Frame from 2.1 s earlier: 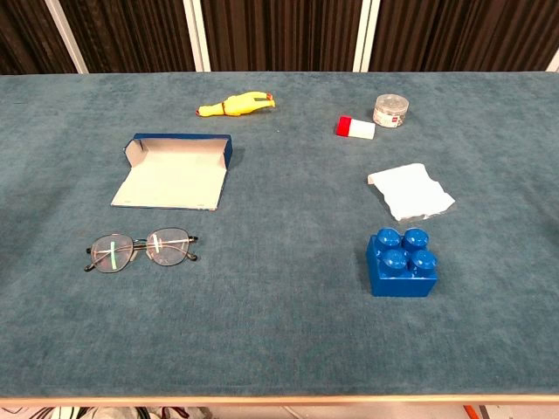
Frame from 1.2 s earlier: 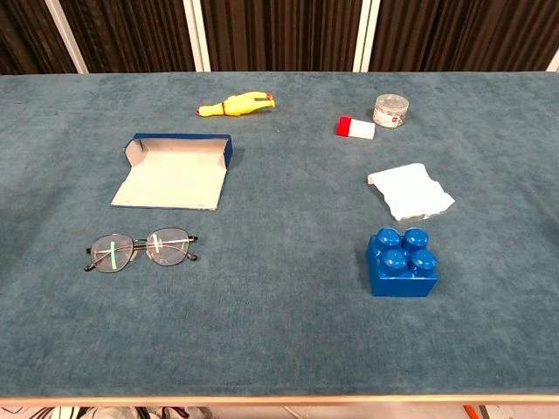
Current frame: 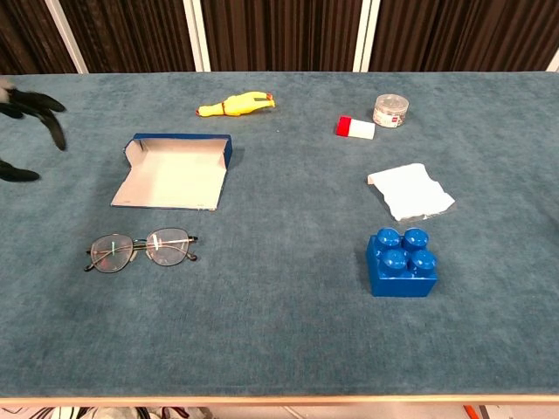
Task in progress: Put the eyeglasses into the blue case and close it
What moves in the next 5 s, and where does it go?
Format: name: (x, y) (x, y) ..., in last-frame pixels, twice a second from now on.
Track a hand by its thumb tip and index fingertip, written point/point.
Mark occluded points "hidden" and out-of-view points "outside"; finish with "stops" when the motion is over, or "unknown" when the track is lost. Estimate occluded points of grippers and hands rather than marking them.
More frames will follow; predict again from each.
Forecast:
thin-framed eyeglasses: (141, 250) (141, 250) (141, 250) (141, 250) (141, 249) (140, 246) (141, 238) (144, 218) (153, 179) (164, 158) (174, 156)
left five-fingered robot hand: (38, 176)/(64, 148) (111, 213)/(128, 195) (126, 232)/(141, 216) (128, 243)/(141, 228) (133, 244)/(138, 235) (142, 241)/(142, 236) (142, 233)/(142, 229) (140, 214)/(141, 209) (148, 177)/(149, 171) (160, 156)/(161, 150) (170, 156)/(172, 150)

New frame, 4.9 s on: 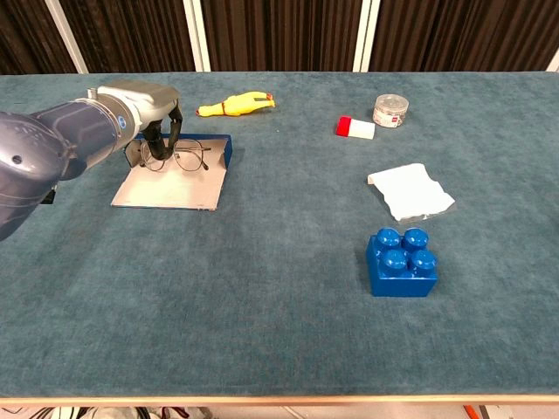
thin-framed eyeglasses: (174, 155) (176, 163) (183, 161) (184, 153) stops
left five-fingered robot hand: (169, 155)/(171, 148) (173, 163)/(178, 158) (181, 161)/(184, 154) (182, 155)/(185, 148) (184, 154)/(188, 144) (182, 150)/(193, 131) (165, 150)/(184, 117) (147, 176)/(167, 135) (156, 195)/(175, 151) (165, 200)/(183, 155) (166, 195)/(183, 151)

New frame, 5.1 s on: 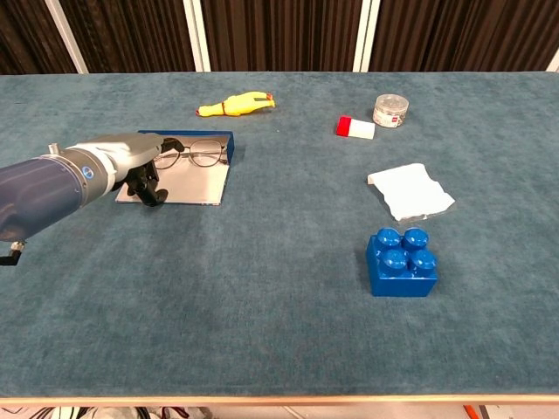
thin-framed eyeglasses: (185, 155) (184, 151) (184, 149) (184, 149) (184, 149) (184, 149) (186, 148) (188, 143) stops
blue glasses case: (178, 166) (178, 166) (178, 164) (178, 164) (178, 164) (178, 164) (180, 163) (183, 154) (185, 143) stops
left five-fingered robot hand: (166, 194)/(183, 150) (168, 184)/(184, 144) (168, 181)/(184, 140) (167, 187)/(188, 142) (154, 212)/(183, 154) (161, 209)/(186, 155) (166, 204)/(193, 156) (171, 183)/(192, 148) (173, 161)/(182, 147) (168, 168)/(170, 159) (163, 168)/(164, 159)

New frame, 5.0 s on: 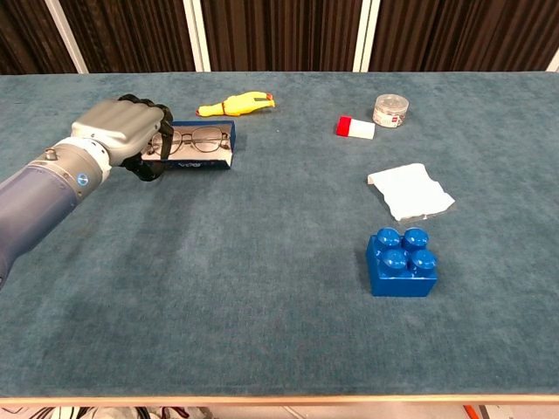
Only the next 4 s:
thin-framed eyeglasses: (188, 141) (177, 155) (171, 163) (172, 163) (171, 163) (170, 161) (169, 160) hidden hidden
blue glasses case: (183, 146) (172, 158) (166, 164) (168, 159) stops
left five-fingered robot hand: (163, 168)/(164, 159) (144, 170)/(145, 162) (138, 163)/(140, 154) (148, 147)/(149, 138) (151, 140)/(152, 131) (154, 141)/(164, 111) (143, 134)/(163, 79) (127, 120)/(148, 58) outside

